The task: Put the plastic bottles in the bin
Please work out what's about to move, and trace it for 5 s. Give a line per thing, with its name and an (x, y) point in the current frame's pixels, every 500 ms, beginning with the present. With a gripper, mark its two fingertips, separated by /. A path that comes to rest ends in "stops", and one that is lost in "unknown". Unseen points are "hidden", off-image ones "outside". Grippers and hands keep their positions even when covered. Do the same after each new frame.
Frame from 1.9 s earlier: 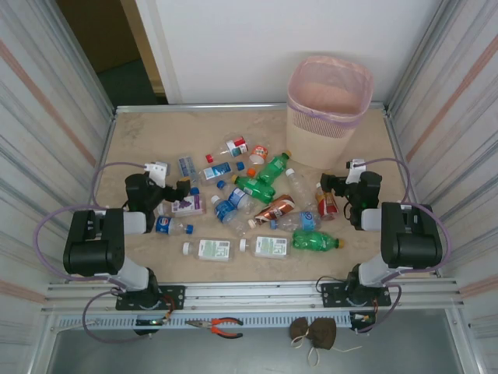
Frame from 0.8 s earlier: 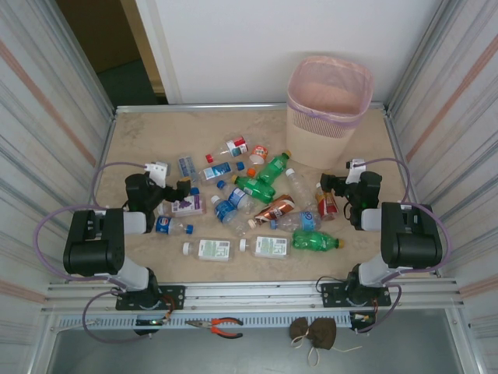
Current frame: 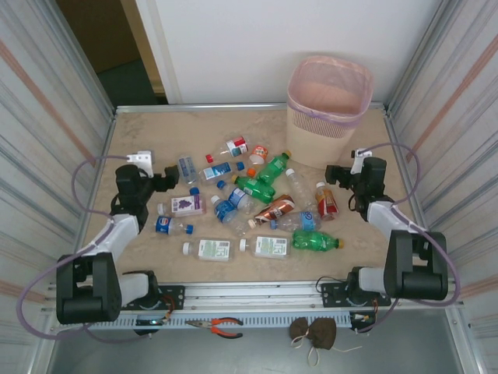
red-label bottle with white cap: (326, 202) (326, 202) (326, 202) (329, 201) (331, 201) (332, 200) (333, 200) (340, 175) (350, 134) (356, 88) (353, 91)
robot's left gripper: (147, 166)/(174, 166) (151, 163)/(175, 159) (151, 166)/(172, 163) (147, 168)/(167, 164) (142, 170)/(161, 163) stops
robot's right gripper: (331, 167)/(357, 169) (321, 177)/(347, 179) (313, 188)/(337, 187) (317, 196)/(336, 197) (323, 197)/(341, 199) (321, 197)/(340, 199) (323, 198)/(339, 200) (329, 192)/(344, 194) (342, 146)/(358, 149) (350, 81)/(365, 85) (348, 88)/(361, 93)

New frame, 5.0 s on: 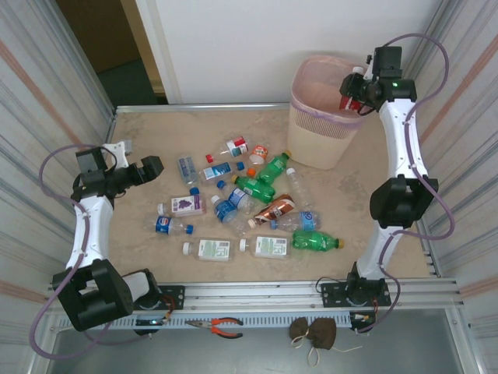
red-label bottle with white cap: (353, 91) (374, 89) (378, 89) (341, 102) (327, 115) (327, 122) hidden hidden hidden hidden hidden
cream bin with pink liner: (330, 111) (339, 115) (345, 120) stops
robot's left gripper: (144, 169)/(162, 163) (144, 169)/(162, 163) (144, 170)/(163, 163) (144, 170)/(163, 163) (144, 170)/(163, 163) (145, 170)/(163, 164) (145, 170)/(163, 164) (150, 179)/(170, 171) (166, 176)/(187, 169) (179, 173)/(198, 166) (180, 166)/(193, 163)
robot's right gripper: (347, 88)/(361, 93) (371, 87)/(386, 91) (376, 87)/(392, 90) (330, 100)/(343, 101) (311, 124)/(323, 125) (305, 138)/(320, 139) (310, 130)/(326, 133) (328, 103)/(347, 106) (340, 105)/(361, 109) (346, 114)/(368, 119) (346, 115)/(368, 119)

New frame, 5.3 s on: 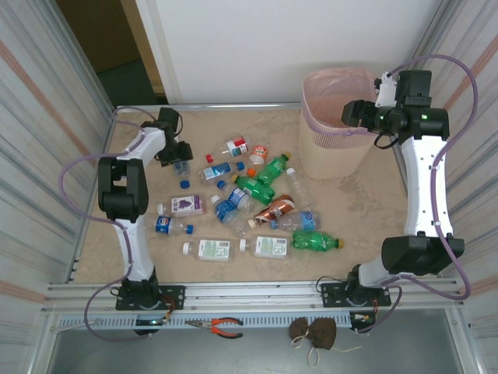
clear bottle with blue cap: (181, 167) (181, 166) (181, 161) (190, 138) (223, 131) (240, 131) (243, 130) (244, 129) (245, 129) (267, 114) (309, 94)
robot's left gripper: (173, 163)/(188, 159) (174, 174)/(191, 171) (175, 173)/(189, 171) (187, 140)/(199, 140) (225, 138)/(235, 144) (238, 140)/(248, 147) (240, 138)/(249, 144) (240, 136)/(250, 143) (241, 135)/(250, 142) (236, 132)/(249, 143) (223, 142)/(237, 152)
robot's right gripper: (346, 115)/(368, 120) (346, 116)/(367, 121) (347, 115)/(369, 120) (316, 114)/(336, 117) (266, 116)/(286, 116) (238, 122)/(261, 120) (236, 120)/(258, 119) (235, 120)/(257, 120) (234, 121)/(251, 121) (260, 104)/(274, 106) (329, 64)/(345, 67)

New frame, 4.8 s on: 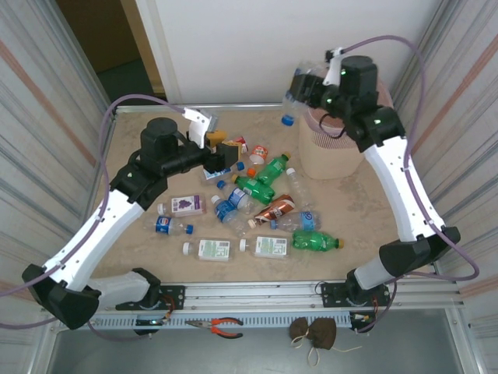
clear bottle with blue cap: (300, 92) (323, 98) (340, 107) (336, 122) hidden hidden hidden hidden hidden hidden hidden
Pepsi bottle with blue label: (167, 226) (167, 226) (167, 226) (167, 226) (167, 226) (167, 226) (167, 226) (167, 225) (165, 222) (172, 205) (197, 185)
robot's left gripper: (227, 136)/(241, 147) (218, 148)/(234, 158) (211, 162)/(227, 168) (209, 174)/(225, 178) (188, 190)/(205, 189) (157, 222)/(169, 206) (154, 237)/(162, 214) (155, 236)/(160, 215) (154, 231)/(158, 214) (153, 206)/(160, 192) (185, 174)/(194, 170)
robot's right gripper: (295, 82)/(310, 85) (343, 66)/(359, 67) (330, 113)/(343, 112) (323, 136)/(338, 136) (322, 135)/(339, 135) (334, 112)/(355, 112) (342, 101)/(366, 102) (336, 102)/(361, 102) (329, 107)/(355, 106) (300, 130)/(322, 127) (258, 156)/(277, 148)

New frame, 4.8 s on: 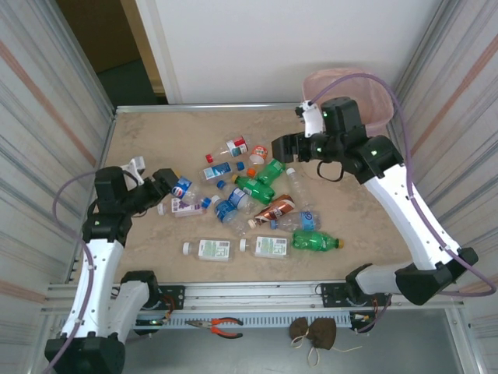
Pepsi bottle with blue label: (184, 189) (217, 178) (224, 175) (228, 175) (228, 175) (243, 155) (271, 129) (340, 87) (348, 104) (348, 121) hidden
robot's left gripper: (171, 184)/(179, 175) (204, 163)/(213, 162) (215, 164)/(224, 163) (219, 163)/(228, 163) (219, 162)/(227, 163) (214, 157)/(225, 158) (197, 152)/(211, 151) (191, 156)/(205, 153) (192, 157)/(205, 154) stops
robot's right gripper: (273, 147)/(293, 141) (237, 168)/(255, 157) (217, 181)/(236, 167) (217, 185)/(234, 172) (215, 180)/(228, 169) (218, 178)/(230, 168) (266, 121)/(281, 116) (336, 80)/(353, 81) (346, 107)/(362, 106) (343, 127)/(358, 125) (339, 133)/(356, 130)

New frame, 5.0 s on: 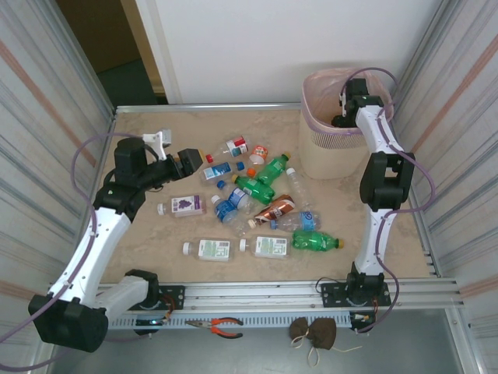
bottle with purple grape label: (183, 206) (183, 206) (183, 206) (183, 206) (183, 205) (183, 203) (179, 196) (191, 183) (213, 170) (231, 177) (237, 182)
robot's left gripper: (191, 161)/(204, 156) (187, 166)/(198, 159) (166, 195)/(172, 179) (162, 217)/(161, 198) (166, 212)/(164, 193) (166, 212)/(166, 198) (163, 206)/(163, 195) (152, 163)/(154, 154) (186, 134)/(190, 135) (226, 157)/(226, 171) (229, 159)/(228, 175)
robot's right gripper: (339, 133)/(356, 130) (340, 124)/(361, 122) (341, 101)/(366, 99) (340, 94)/(369, 90) (341, 104)/(369, 99) (343, 108)/(372, 103) (341, 107)/(371, 102) (318, 115)/(344, 109) (268, 142)/(281, 126) (245, 187)/(247, 154) (242, 196)/(242, 165)

